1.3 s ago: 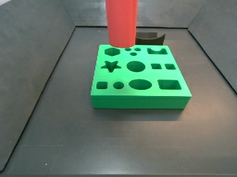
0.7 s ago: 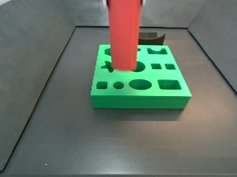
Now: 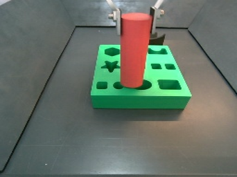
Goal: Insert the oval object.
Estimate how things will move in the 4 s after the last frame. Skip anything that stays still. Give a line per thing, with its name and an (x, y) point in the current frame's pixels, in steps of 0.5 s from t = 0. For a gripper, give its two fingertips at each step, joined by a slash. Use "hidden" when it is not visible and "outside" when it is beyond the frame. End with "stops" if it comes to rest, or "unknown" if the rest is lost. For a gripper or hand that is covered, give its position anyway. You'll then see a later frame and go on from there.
red oval peg: (134, 51) (139, 52) (144, 53) (148, 53) (149, 51) (149, 49) (146, 50) (144, 52) (146, 58)
robot gripper: (120, 35)/(152, 34) (125, 37)/(158, 35) (131, 39)/(163, 36) (136, 40)/(168, 36) (136, 37)/(167, 33) (136, 34)/(166, 30) (133, 36)/(163, 32) (131, 39)/(162, 35) (133, 45)/(163, 42)

